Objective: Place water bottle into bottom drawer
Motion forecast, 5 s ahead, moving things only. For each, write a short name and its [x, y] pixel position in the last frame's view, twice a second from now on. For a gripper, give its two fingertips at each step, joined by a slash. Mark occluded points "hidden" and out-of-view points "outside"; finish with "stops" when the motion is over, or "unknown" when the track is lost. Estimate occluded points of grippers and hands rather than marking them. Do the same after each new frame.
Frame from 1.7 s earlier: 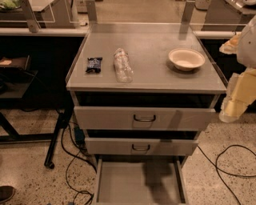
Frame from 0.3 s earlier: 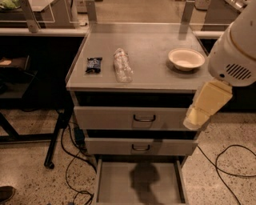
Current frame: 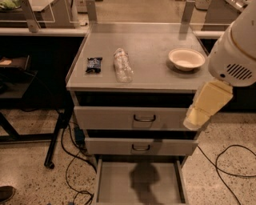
robot gripper with yellow fingers: [190, 127]/[214, 62] [158, 114]/[188, 57] [145, 109]/[177, 54] [139, 104]/[173, 52] [124, 88]/[164, 47] [118, 82]/[160, 46] [111, 72]/[155, 42] [108, 62]/[152, 37] [110, 55]/[154, 34] [105, 57]/[148, 37] [101, 61]/[144, 41]

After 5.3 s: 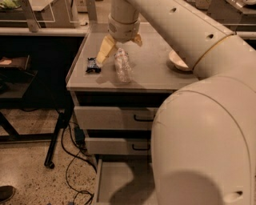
clear plastic water bottle: [123, 66] [123, 66] [123, 66] [123, 66] [122, 66] [123, 65] [124, 65] [125, 64] [128, 62] [131, 62] [131, 64]
robot gripper with yellow fingers: [99, 65]/[141, 45] [100, 68]/[141, 49] [100, 70]/[140, 52] [104, 71]/[139, 55] [112, 71]/[132, 60] [114, 70]/[131, 60] [116, 70]/[130, 61] [117, 69]/[132, 61] [120, 67]/[135, 60] [123, 66]/[137, 59] [123, 68]/[138, 61]

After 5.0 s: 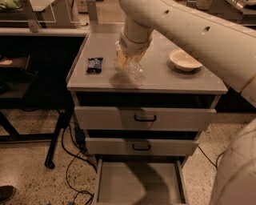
clear plastic water bottle: [131, 64] [143, 66] [155, 70] [163, 78] [174, 84] [179, 100] [179, 107] [175, 128] [169, 141] [161, 154] [151, 169]
robot gripper with yellow fingers: [123, 68]/[138, 61] [134, 69]/[149, 63] [146, 74]/[161, 67] [153, 82]/[169, 75] [164, 90]/[180, 82] [169, 106]/[186, 98] [168, 113]/[185, 105] [165, 132]/[182, 125] [159, 145]/[175, 138] [152, 158]/[168, 152] [144, 174]/[158, 167]

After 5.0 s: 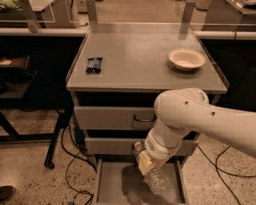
clear plastic water bottle: [151, 169] [149, 172] [147, 176] [148, 177] [150, 180] [152, 182] [152, 184] [159, 187] [160, 187] [161, 186] [160, 185]
robot gripper with yellow fingers: [144, 174]/[158, 167] [141, 177]/[155, 170] [139, 180]/[153, 175] [140, 181]/[154, 176] [143, 183]/[156, 179] [145, 184]/[158, 181] [144, 186]/[158, 184] [151, 186]/[165, 186] stops

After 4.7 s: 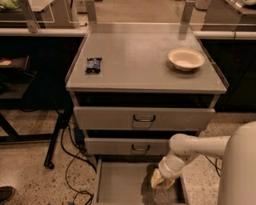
clear plastic water bottle: [161, 186] [159, 184] [159, 184] [160, 186] [160, 187] [156, 189] [153, 190] [150, 191] [148, 192] [144, 190] [142, 188]
robot gripper with yellow fingers: [153, 187]/[167, 188] [153, 184]/[166, 184] [153, 184]/[166, 185] [153, 186]/[166, 188] [154, 187]/[166, 189] [149, 188]/[161, 190] [146, 190]/[158, 191] [144, 190]/[155, 191] [143, 190]/[154, 191] [139, 188]/[151, 189] [138, 186]/[149, 188]

